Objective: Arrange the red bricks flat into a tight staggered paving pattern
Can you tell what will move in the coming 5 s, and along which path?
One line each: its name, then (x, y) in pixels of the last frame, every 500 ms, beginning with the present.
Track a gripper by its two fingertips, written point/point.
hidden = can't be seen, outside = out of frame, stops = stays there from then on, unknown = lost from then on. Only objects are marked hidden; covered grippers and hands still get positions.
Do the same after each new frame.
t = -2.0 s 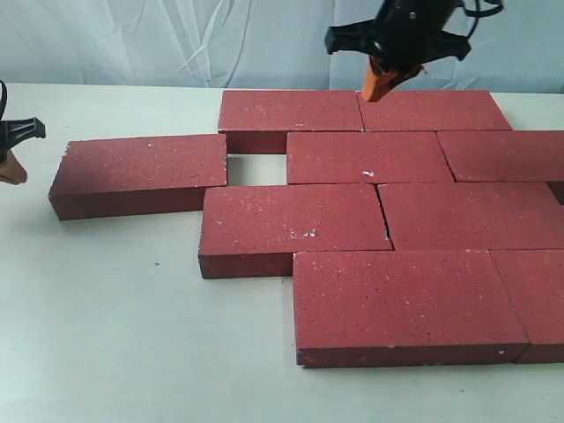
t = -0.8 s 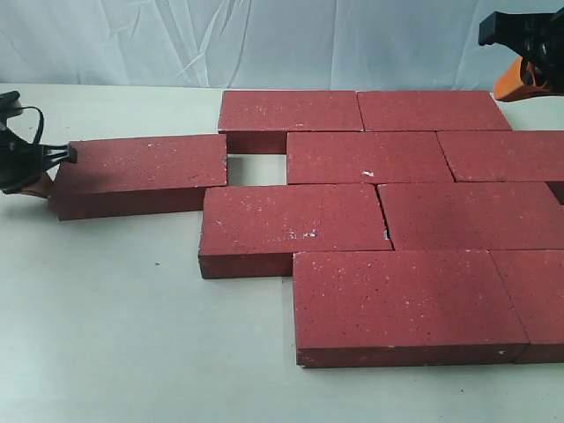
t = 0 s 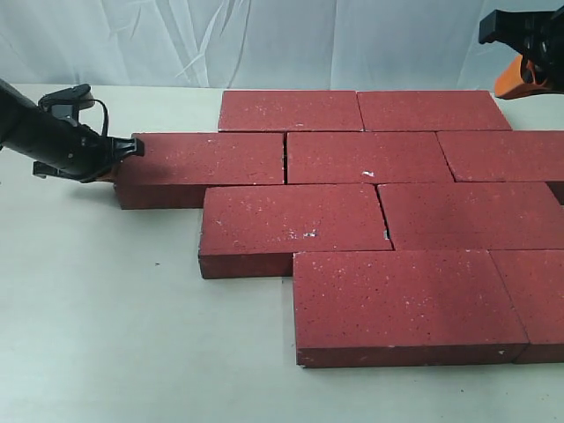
robot's left gripper: (126, 182)/(126, 182) (131, 183)/(131, 183) (78, 181)/(78, 181) (95, 171)/(95, 171) (130, 161)/(130, 161) (122, 173)/(123, 173) (98, 150)/(98, 150) (43, 74)/(44, 73) outside outside outside
robot's right gripper: (497, 92)/(497, 92) (497, 92)/(497, 92) (497, 95)/(497, 95) (497, 96)/(497, 96) (497, 96)/(497, 96) (497, 96)/(497, 96) (497, 97)/(497, 97) (475, 96)/(475, 96) (506, 77)/(506, 77) outside outside

